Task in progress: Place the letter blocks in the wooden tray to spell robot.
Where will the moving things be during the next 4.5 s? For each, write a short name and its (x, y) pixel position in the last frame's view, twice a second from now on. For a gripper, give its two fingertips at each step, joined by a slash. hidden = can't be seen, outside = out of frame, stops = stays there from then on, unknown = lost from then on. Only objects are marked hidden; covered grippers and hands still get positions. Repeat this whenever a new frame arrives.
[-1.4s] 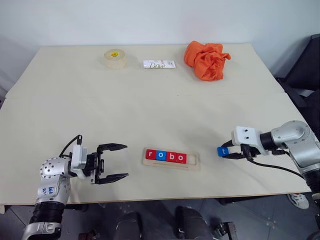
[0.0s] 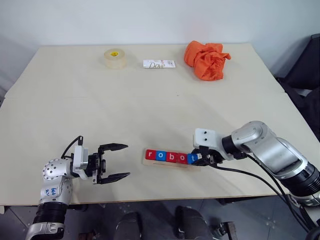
left gripper: (128, 146)/(130, 173) (128, 145)/(131, 172) (129, 143)/(131, 170) (129, 142)/(131, 169) (128, 142)/(131, 169) (123, 145)/(126, 172) (121, 145)/(125, 172) (121, 143)/(125, 171) (120, 140)/(125, 166) (116, 137)/(122, 162)
right gripper: (191, 153)/(191, 164) (190, 151)/(190, 166) (190, 149)/(189, 168) (192, 145)/(191, 166) (191, 135)/(191, 154) (169, 136)/(169, 142) (156, 142)/(156, 144) (154, 144)/(154, 146) (175, 135)/(176, 146) (215, 133)/(217, 155)

